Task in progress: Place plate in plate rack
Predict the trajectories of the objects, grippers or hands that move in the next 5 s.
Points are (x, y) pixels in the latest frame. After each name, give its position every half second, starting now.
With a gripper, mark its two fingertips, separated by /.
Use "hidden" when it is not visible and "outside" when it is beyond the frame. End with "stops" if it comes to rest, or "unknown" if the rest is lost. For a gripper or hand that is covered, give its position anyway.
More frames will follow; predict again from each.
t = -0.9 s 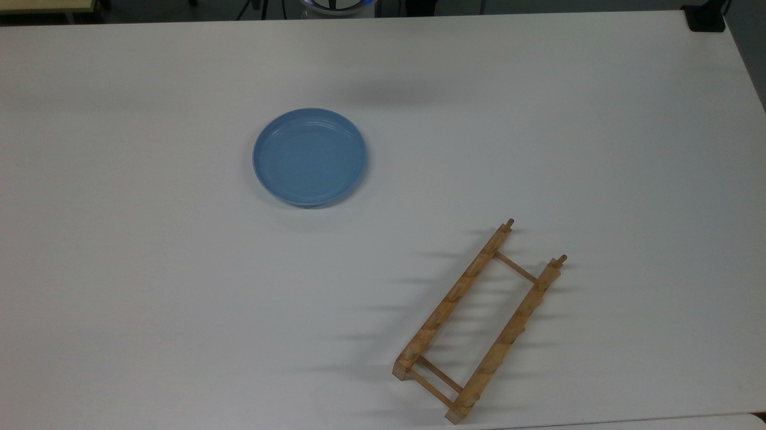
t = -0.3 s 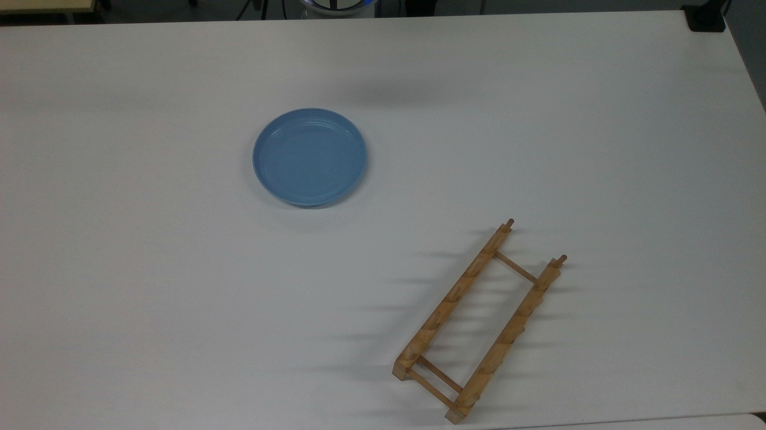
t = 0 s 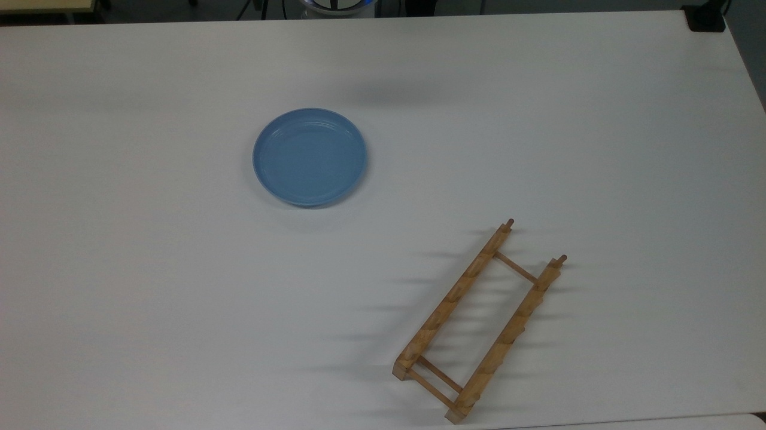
blue plate: (310, 158) (310, 158) (310, 158) (310, 158) (310, 158) (310, 158) (311, 161) (310, 168) (299, 179) (305, 188) (353, 210)
gripper: (262, 9)/(331, 9) (257, 19)/(317, 35) (258, 73)/(306, 97) (208, 95)/(258, 109) (212, 120)/(261, 130) (228, 132)/(273, 142) (251, 151)/(268, 155) (259, 159)/(265, 160) (240, 160)/(243, 160) (231, 159)/(234, 160) (270, 179)/(275, 180)

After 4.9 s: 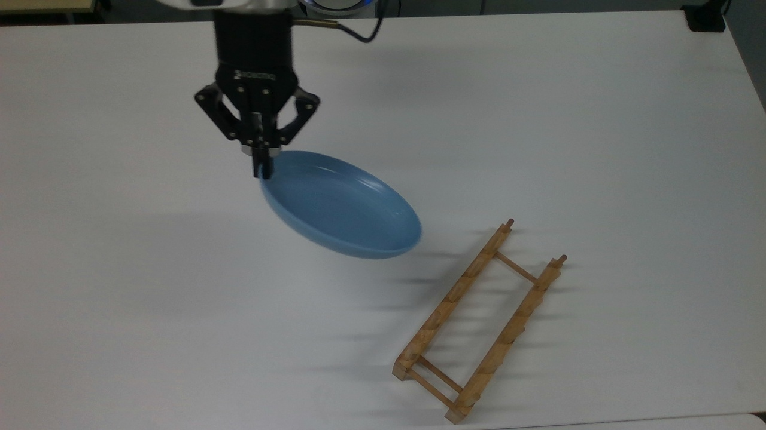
blue plate: (340, 204) (399, 233) (418, 278) (459, 289) (472, 309) (482, 316) (478, 317) (465, 317) stops
gripper: (258, 174)/(262, 175) (316, 194)/(321, 194) (344, 233)/(348, 234) (381, 242)/(386, 243) (398, 262)/(402, 264) (415, 268)/(419, 269) (422, 277)/(426, 279) (401, 268)/(439, 284) (399, 223)/(463, 247) (375, 136)/(441, 163) outside

